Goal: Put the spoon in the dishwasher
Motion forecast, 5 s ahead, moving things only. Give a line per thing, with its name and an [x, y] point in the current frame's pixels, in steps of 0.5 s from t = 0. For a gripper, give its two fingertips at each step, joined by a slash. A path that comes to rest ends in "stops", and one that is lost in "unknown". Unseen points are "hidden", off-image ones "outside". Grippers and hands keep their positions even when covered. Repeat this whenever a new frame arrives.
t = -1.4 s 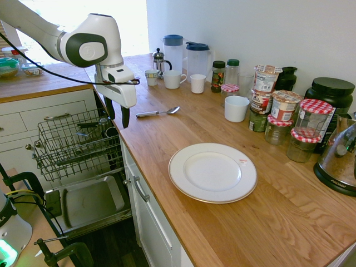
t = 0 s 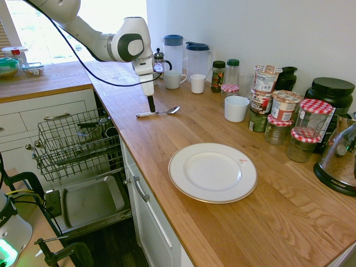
metal spoon: [159, 112] [159, 112] [159, 112] [159, 112] [158, 112] [156, 109] [130, 96] [115, 97] [88, 103] [71, 122] [72, 134]
gripper: [154, 111]/[153, 103] [161, 117]/[160, 109] [161, 117]/[160, 109] [160, 116]/[160, 110] [160, 115]/[160, 112] [158, 110]/[158, 110] [135, 97]/[134, 96] [117, 97]/[117, 97] [91, 102]/[91, 102] [72, 122]/[72, 122] [76, 139]/[76, 139]

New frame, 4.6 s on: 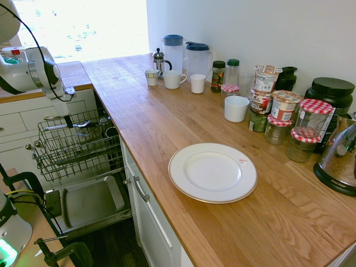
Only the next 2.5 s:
metal spoon: [68, 126] [73, 136] [78, 147] [81, 155] stops
gripper: [71, 127]/[71, 127] [77, 141]/[77, 141] [82, 151]/[82, 151] [85, 152]/[84, 151] [85, 151]/[84, 150] [83, 138]/[81, 133]

